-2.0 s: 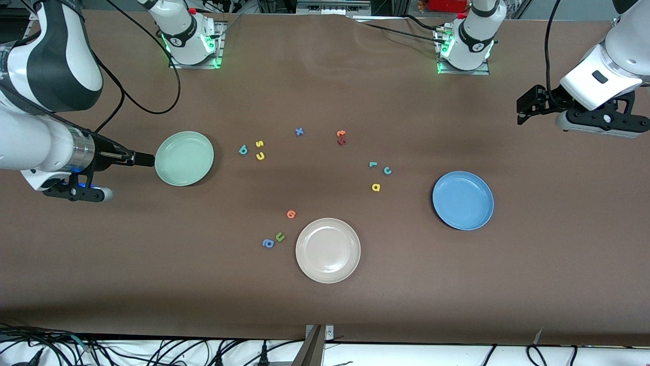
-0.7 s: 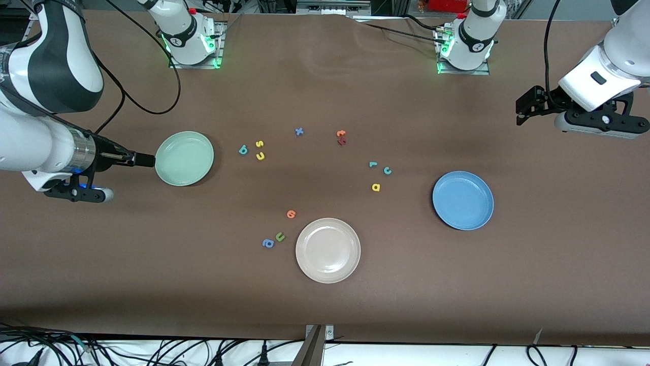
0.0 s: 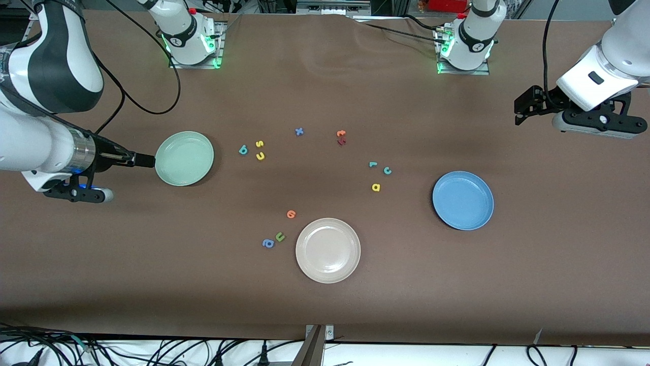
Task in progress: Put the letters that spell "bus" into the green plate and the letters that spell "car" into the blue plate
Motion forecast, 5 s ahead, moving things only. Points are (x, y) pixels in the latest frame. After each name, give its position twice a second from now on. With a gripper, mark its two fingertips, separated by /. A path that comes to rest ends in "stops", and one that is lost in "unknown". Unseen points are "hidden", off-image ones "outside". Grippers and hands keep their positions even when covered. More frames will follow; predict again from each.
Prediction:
robot's left gripper: (518, 121)/(559, 127) (518, 121)/(559, 127) (518, 121)/(559, 127) (517, 121)/(558, 127) (517, 121)/(558, 127) (517, 121)/(558, 127) (516, 121)/(557, 127) (494, 126)/(532, 135) (430, 154)/(462, 167) (389, 177)/(417, 189) (373, 189)/(396, 199)
robot's right gripper: (119, 159)/(153, 163) (119, 159)/(153, 163) (119, 159)/(153, 163) (119, 159)/(153, 163) (119, 159)/(153, 163) (119, 159)/(153, 163) (120, 158)/(154, 163) (156, 152)/(189, 159) (212, 151)/(241, 159) (230, 143)/(255, 151) (231, 136)/(254, 144)

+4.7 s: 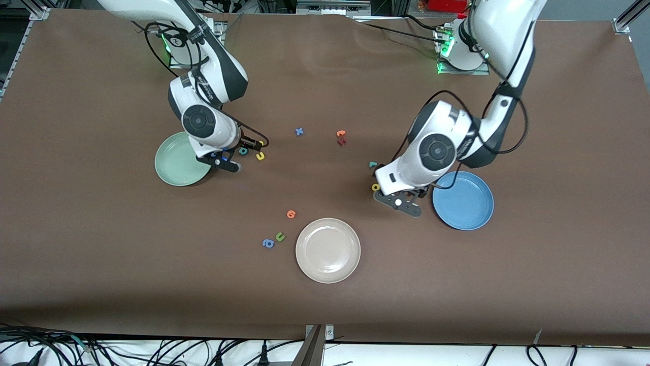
yellow letter a: (376, 187) hidden hidden hidden hidden hidden hidden hidden hidden hidden (461, 207)
robot's left gripper: (380, 181)/(406, 193) (372, 189)/(394, 198) (367, 184)/(385, 193) (366, 181)/(383, 189) (371, 184)/(378, 187) (403, 182)/(411, 185) (456, 198)/(465, 200) (463, 200)/(473, 203) (439, 195)/(464, 202) (405, 178)/(431, 185) (389, 168)/(413, 179)
robot's right gripper: (230, 139)/(254, 146) (231, 136)/(253, 143) (230, 142)/(250, 149) (233, 144)/(251, 150) (238, 146)/(247, 150) (238, 147)/(248, 151) (238, 150)/(248, 153) (238, 150)/(245, 153) (207, 153)/(215, 156) (166, 158)/(174, 158) (167, 159)/(179, 159)

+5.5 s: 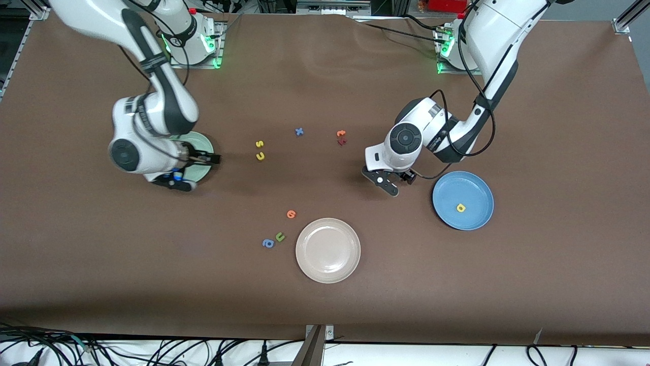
teal letter c: hidden hidden (387, 171) (387, 171) (387, 171) hidden hidden hidden hidden (445, 198) (445, 198)
robot's left gripper: (381, 163)/(401, 178) (379, 163)/(396, 180) (383, 163)/(397, 179) (382, 167)/(392, 178) (385, 171)/(390, 176) (409, 181)/(414, 186) (444, 192)/(449, 199) (445, 190)/(456, 204) (403, 175)/(426, 190) (361, 156)/(386, 162) (361, 160)/(380, 165)
robot's right gripper: (193, 152)/(217, 157) (255, 140)/(279, 149) (251, 139)/(273, 145) (254, 139)/(269, 143) (254, 142)/(269, 145) (251, 144)/(265, 147) (251, 144)/(265, 146) (253, 143)/(265, 145) (256, 143)/(263, 145) (221, 140)/(229, 142) (169, 152)/(177, 152)

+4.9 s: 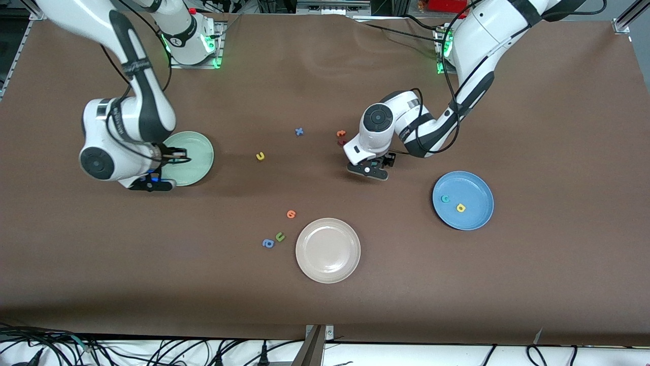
yellow letter u: (260, 156) (260, 156) hidden hidden hidden hidden hidden hidden hidden hidden (198, 158)
robot's left gripper: (359, 159)/(381, 165) (362, 161)/(375, 165) (369, 165)/(376, 167) (401, 179)/(408, 181) (448, 192)/(456, 196) (463, 193)/(480, 202) (459, 179)/(489, 191) (494, 158)/(532, 167) (521, 147)/(563, 151) (523, 128)/(565, 133) (529, 129)/(570, 135)
robot's right gripper: (175, 151)/(183, 151) (176, 152)/(184, 151) (176, 150)/(202, 151) (225, 149)/(250, 156) (250, 152)/(272, 160) (250, 152)/(269, 159) (256, 154)/(264, 157) (250, 154)/(258, 157) (193, 150)/(202, 151) (190, 154)/(200, 155) (142, 150)/(170, 154)

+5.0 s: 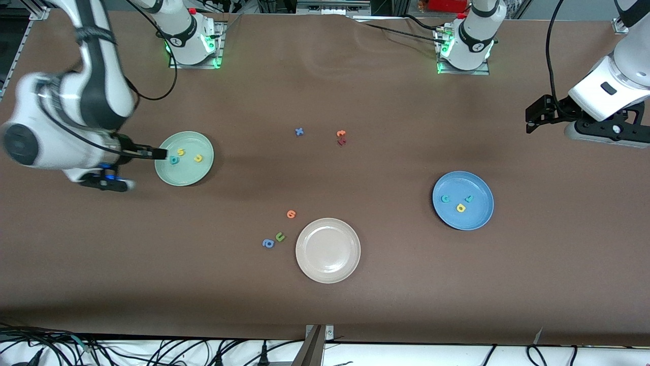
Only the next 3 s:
robot's left gripper: (529, 129)/(570, 135) (527, 128)/(569, 135) (526, 128)/(568, 134) (526, 128)/(568, 134) (525, 128)/(567, 134) (519, 125)/(560, 132) (516, 124)/(557, 131)
robot's right gripper: (136, 149)/(165, 153) (102, 140)/(135, 144) (94, 136)/(127, 140) stops

